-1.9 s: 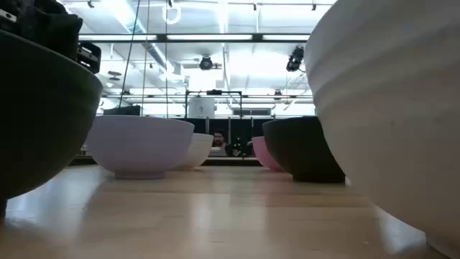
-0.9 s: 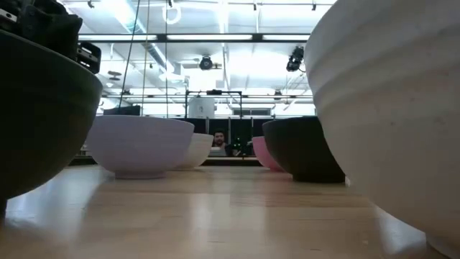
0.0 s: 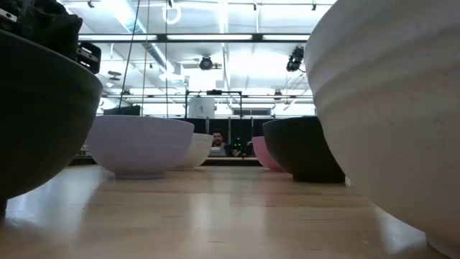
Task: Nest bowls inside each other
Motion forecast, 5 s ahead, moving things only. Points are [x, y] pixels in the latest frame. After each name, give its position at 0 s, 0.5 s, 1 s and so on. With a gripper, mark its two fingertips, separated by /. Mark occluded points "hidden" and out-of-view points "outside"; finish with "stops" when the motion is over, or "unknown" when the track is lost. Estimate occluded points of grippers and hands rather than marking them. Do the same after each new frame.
robot's left gripper: [82, 23]/[79, 21] [82, 23]/[80, 22] [113, 34]/[113, 34] [124, 44]/[123, 42] [126, 36]/[124, 28] [143, 63]/[144, 56] [146, 64]/[147, 57] [147, 62]/[147, 55] [147, 62]/[147, 56] [146, 63]/[147, 57] [145, 65]/[145, 59]
robot's right gripper: outside [424, 23]/[422, 24] [388, 58]/[388, 59] [383, 60]/[383, 61] [379, 28]/[380, 36] outside outside outside outside/[308, 3] [303, 61]/[309, 65] [308, 102]/[315, 105]

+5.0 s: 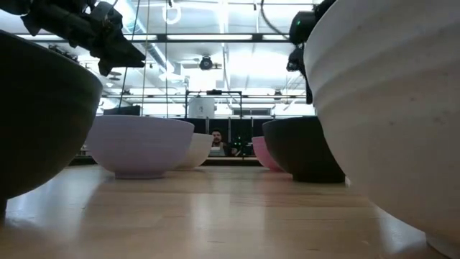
pink bowl: [283, 153] [283, 153] [283, 153] [283, 153] [283, 153] [283, 153] [288, 146] [295, 108] [307, 55] [315, 83] [318, 108]
robot's left gripper: [145, 65]/[145, 59] [143, 69]/[144, 63] [143, 70]/[143, 64] [141, 72]/[142, 66] [141, 73]/[142, 67] [131, 89]/[134, 86] [131, 103]/[134, 100] [129, 107]/[133, 105] [128, 108]/[132, 106] [126, 110]/[130, 107] [125, 111]/[128, 109]
robot's right gripper: [308, 102]/[315, 105] [307, 132]/[313, 133] [303, 133]/[310, 134] [301, 134]/[307, 135] [305, 151]/[311, 151] [306, 151]/[309, 151] [306, 142]/[306, 142] [304, 100]/[305, 101] [324, 62]/[324, 62] [320, 95]/[320, 95] [322, 120]/[322, 120]

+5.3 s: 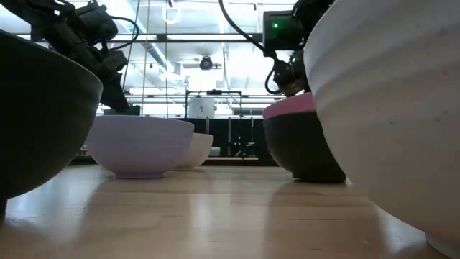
pink bowl: [321, 124] [317, 125] [320, 136] [321, 140] stops
robot's left gripper: [124, 111]/[128, 109] [124, 120]/[128, 118] [137, 123]/[141, 121] [152, 117]/[156, 115] [163, 130]/[167, 128] [160, 141]/[165, 140] [154, 132]/[159, 132] [151, 141]/[156, 141] [155, 139]/[160, 138] [160, 132]/[165, 130] [162, 135]/[167, 133]
robot's right gripper: [330, 132]/[331, 132] [325, 126]/[328, 128] [327, 118]/[332, 122] [314, 85]/[320, 90] [319, 70]/[323, 74] [324, 68]/[327, 72] stops

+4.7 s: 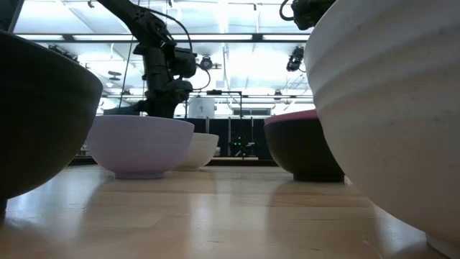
cream bowl: [185, 150] [185, 150] [184, 150] [184, 150] [183, 150] [172, 130] [149, 89] [135, 75] [143, 93] [147, 101] [146, 104]
robot's left gripper: [164, 133]/[168, 131] [162, 135]/[167, 134] [160, 146]/[165, 145] [162, 150]/[165, 149] [164, 149]/[164, 149] [158, 130]/[158, 130] [140, 95]/[140, 95] [134, 89]/[134, 89] [145, 109]/[145, 109] stops

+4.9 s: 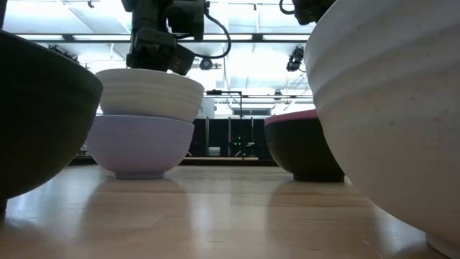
cream bowl: [147, 101] [142, 119] [138, 132] [138, 135] [138, 135] [138, 135] [147, 134] [160, 132] [161, 131] [162, 128] [164, 124]
lavender bowl: [139, 145] [139, 142] [137, 142] [137, 145] [137, 145] [137, 145] [146, 144] [160, 144] [160, 144] [162, 143] [164, 142]
robot's left gripper: [147, 112]/[147, 112] [132, 131]/[132, 131] [140, 129]/[141, 126] [141, 113]/[144, 106] [113, 96]/[116, 90] [70, 135]/[70, 133] [110, 142]/[111, 139] [143, 138]/[144, 135] [157, 106]/[158, 102] [149, 119]/[153, 114] [151, 126]/[155, 119]
robot's right gripper: [324, 66]/[327, 69] [324, 64]/[327, 68] [322, 63]/[325, 67] [333, 70]/[336, 74] [362, 84]/[364, 87] [383, 78]/[383, 81] [382, 76]/[384, 80] [374, 76]/[375, 79] [373, 75]/[374, 79] stops

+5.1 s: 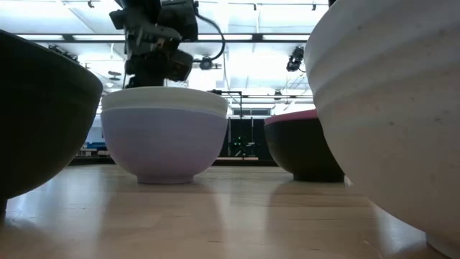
pink bowl: [321, 140] [321, 140] [321, 140] [321, 140] [321, 140] [321, 140] [321, 140] [321, 140] [318, 139] [300, 138] [282, 136]
black bowl: [321, 148] [321, 148] [321, 148] [321, 148] [321, 148] [321, 148] [321, 148] [321, 148] [317, 148] [299, 148] [282, 147]
cream bowl: [165, 127] [165, 127] [165, 127] [165, 127] [167, 127] [187, 93] [208, 60] [217, 50] [218, 53] [218, 44] [218, 36]
lavender bowl: [164, 144] [164, 144] [164, 144] [164, 144] [166, 142] [188, 108] [210, 74] [219, 62] [220, 64] [220, 56] [219, 47]
robot's left gripper: [154, 120]/[159, 112] [153, 122]/[157, 114] [151, 144]/[156, 137] [163, 153]/[165, 149] [166, 151]/[166, 150] [183, 122]/[184, 121] [213, 83]/[214, 81] [211, 83]/[212, 81] [211, 84]/[212, 83] [213, 84]/[214, 82] [212, 81]/[213, 79]
robot's right gripper: [370, 75]/[372, 78] [370, 74]/[372, 78] [370, 75]/[372, 79] [369, 74]/[371, 78] [367, 74]/[369, 78] [361, 72]/[362, 75] [360, 68]/[361, 70] [389, 101]/[391, 103] [384, 139]/[384, 139] [350, 137]/[350, 137] [304, 131]/[304, 131]

